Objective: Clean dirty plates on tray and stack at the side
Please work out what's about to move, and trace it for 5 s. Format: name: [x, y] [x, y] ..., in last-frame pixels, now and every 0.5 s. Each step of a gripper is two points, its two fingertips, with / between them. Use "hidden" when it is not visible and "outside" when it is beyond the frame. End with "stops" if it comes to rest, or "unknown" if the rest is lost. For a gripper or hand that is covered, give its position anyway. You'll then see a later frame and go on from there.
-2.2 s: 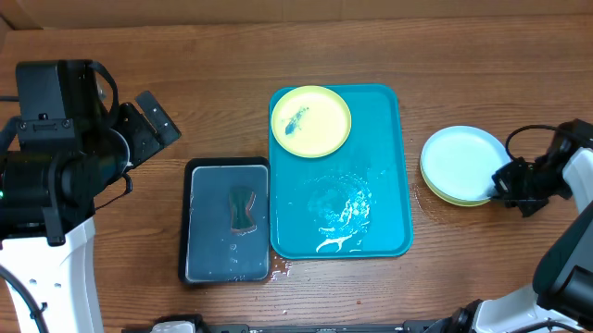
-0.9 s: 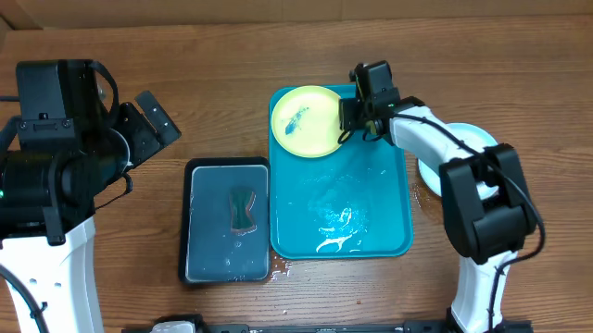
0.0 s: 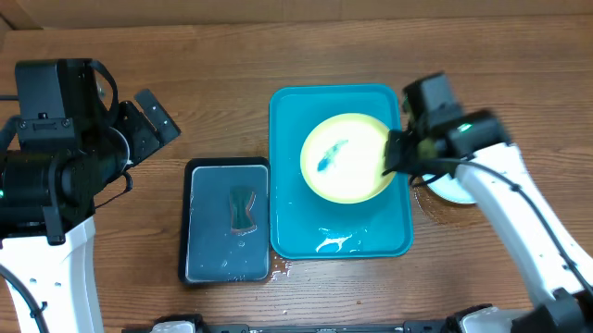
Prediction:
yellow plate: [348, 158] [332, 190] stops
dark green sponge: [242, 210] [242, 210] [242, 210] [242, 210] [243, 209] [240, 206] [232, 198] [232, 216] [232, 214] [260, 204] [296, 192]
robot's left gripper: [115, 153]/[165, 116] [154, 170]/[207, 148] [213, 220]/[249, 211] [239, 213]/[245, 211] [233, 218]/[251, 213] [242, 215]/[242, 215] [232, 194]/[232, 194] [230, 213]/[230, 213] [232, 211]/[232, 211] [227, 165]/[227, 165] [274, 133]/[274, 133]
robot's right gripper: [397, 160]/[397, 160] [369, 194]/[382, 195] [381, 192]/[397, 194] [383, 195]/[399, 198] [383, 196]/[399, 198] [384, 197]/[399, 200] [388, 189]/[407, 195] [372, 195]/[391, 197] [363, 198]/[381, 199] [369, 187]/[380, 189] [371, 196]/[372, 196]

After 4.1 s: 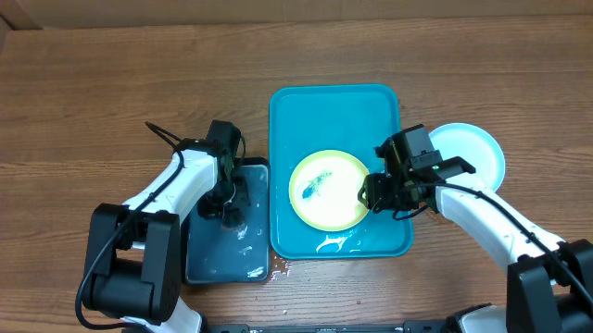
dark green sponge: [232, 214] [267, 202] [303, 190] [331, 180] [326, 178] [321, 176] [312, 179] [303, 181] [309, 182] [338, 181] [347, 194]
robot's left gripper: [231, 214]/[231, 214] [230, 147]/[230, 147] [295, 135]/[295, 134] [332, 180]/[332, 180] [296, 185]/[296, 185] [342, 174]/[342, 174] [329, 204]/[329, 204] [292, 189]/[292, 189] [303, 167]/[304, 167] [342, 168]/[342, 168] [357, 193]/[358, 193]

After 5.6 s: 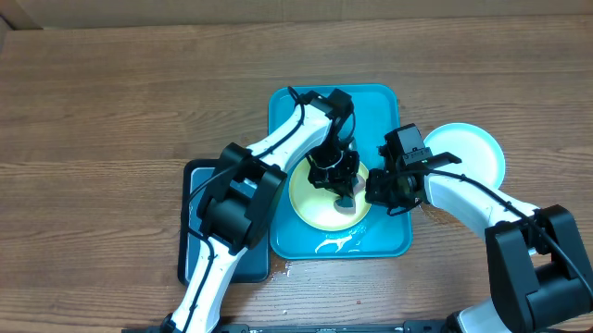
yellow plate: [331, 191] [330, 191] [331, 186] [331, 185] [332, 184] [333, 186] [331, 184] [276, 196] [228, 203] [227, 194] [226, 193]
dark green sponge: [346, 199] [348, 202] [318, 204] [279, 185] [241, 168] [232, 193] [229, 200] hidden hidden hidden hidden
robot's left gripper: [351, 197]/[351, 197] [354, 202]/[354, 202] [314, 207]/[314, 207] [292, 171]/[292, 171] [232, 159]/[233, 159] [219, 198]/[219, 198] [192, 179]/[221, 166] [139, 161]/[187, 134] stops
robot's right gripper: [371, 197]/[371, 197] [372, 196]/[372, 196] [371, 196]/[372, 196] [371, 194]/[371, 194] [373, 194]/[373, 195] [374, 196]/[374, 196] [380, 203]/[380, 203] [323, 172]/[323, 172] [276, 189]/[276, 189] [283, 182]/[283, 181] [280, 188]/[280, 188]

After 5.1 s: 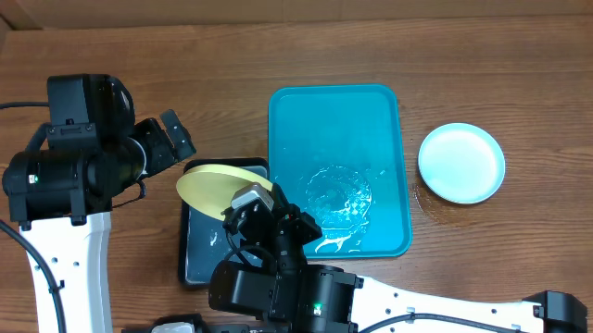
yellow plate: [226, 193] [228, 193] [231, 192] [255, 171] [279, 149] [423, 97] [454, 152] [461, 162] stops
robot's right gripper: [280, 188]/[280, 188] [281, 187]/[282, 187] [281, 187]/[282, 187] [281, 187]/[282, 187] [319, 158]/[319, 158] [466, 132]/[466, 132] [491, 188]/[496, 195] [447, 147]/[473, 159] [403, 197]/[444, 186] [442, 183]/[497, 167] [430, 197]/[481, 184]

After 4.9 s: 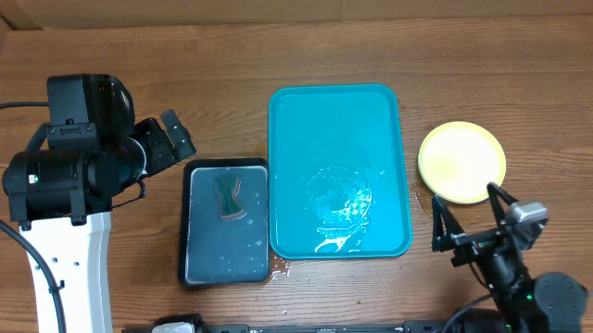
robot's left gripper: [137, 162]/[186, 135] [137, 162]/[186, 135] [138, 162]/[186, 135] [138, 162]/[187, 135] [128, 118]/[192, 112] [155, 182]/[211, 188] [170, 186]/[221, 192] [178, 194]/[225, 198] stops
robot's right gripper: [435, 197]/[487, 184] [420, 194]/[467, 179] [417, 196]/[462, 183] stops

